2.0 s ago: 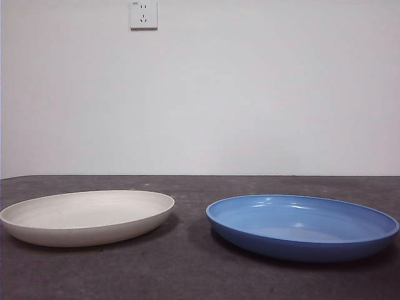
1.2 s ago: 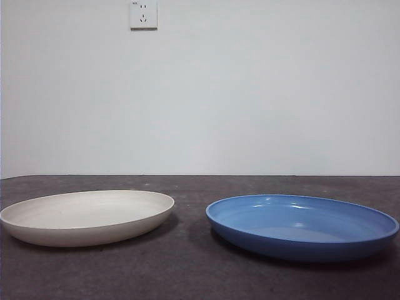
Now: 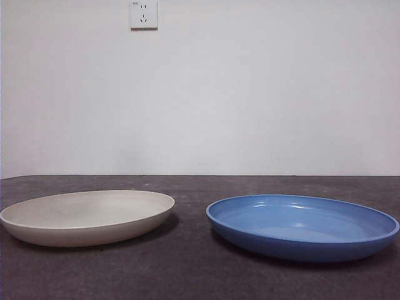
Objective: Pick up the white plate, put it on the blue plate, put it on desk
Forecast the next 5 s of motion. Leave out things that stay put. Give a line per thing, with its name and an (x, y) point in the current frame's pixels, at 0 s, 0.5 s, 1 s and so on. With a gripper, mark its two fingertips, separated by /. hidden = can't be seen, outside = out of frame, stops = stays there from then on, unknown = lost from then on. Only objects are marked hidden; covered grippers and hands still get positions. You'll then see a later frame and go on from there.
white plate: (87, 217) (87, 217) (87, 217) (87, 217) (87, 217) (87, 217) (87, 217) (87, 217) (88, 217) (104, 187) (166, 156)
left gripper: outside outside (23, 4)/(0, 34) (6, 32)/(0, 62) (39, 87)/(0, 118) (61, 148)/(0, 179) (62, 184)/(0, 214) (47, 194)/(13, 208) (33, 212)/(25, 212) (44, 182)/(31, 183) (101, 149)/(91, 150)

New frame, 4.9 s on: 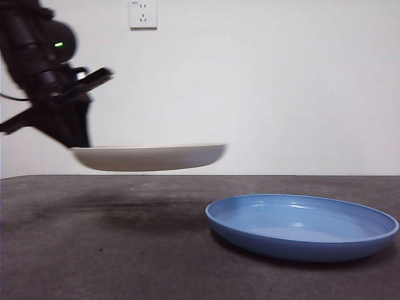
white plate: (149, 157) (231, 151) (284, 170) (300, 194) (302, 209) (299, 214) stops
left gripper: (87, 150)/(76, 151) (158, 145)/(149, 148) (204, 159)/(196, 163) (218, 179)/(209, 183) (227, 188)/(209, 195) (244, 159)/(200, 179) (248, 92)/(189, 126) outside outside outside outside

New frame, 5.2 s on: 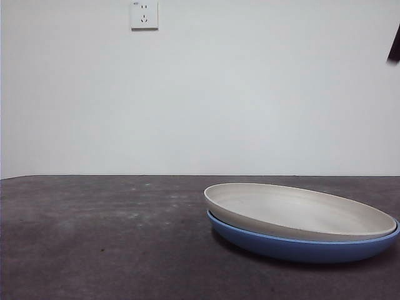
white plate: (299, 214) (299, 214) (299, 214) (299, 214) (293, 215) (280, 186) (248, 178) (210, 192) (201, 208) (199, 214) (199, 214)
blue plate: (302, 227) (302, 227) (302, 227) (302, 227) (296, 228) (283, 199) (252, 190) (213, 205) (203, 222) (202, 228) (202, 229)
right gripper: (391, 62)/(399, 97) (345, 132)/(399, 167) (324, 176)/(387, 213) (329, 206)/(387, 226) (358, 223)/(373, 225) (347, 188)/(362, 189) (318, 179)/(334, 180) (284, 194)/(300, 196) (275, 215)/(291, 216) (259, 211)/(296, 231) (263, 126)/(323, 166)

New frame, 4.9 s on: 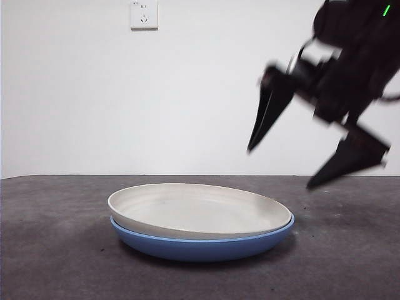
right gripper: (249, 152)/(308, 189) (316, 26)/(381, 82) outside outside outside outside outside outside outside outside outside

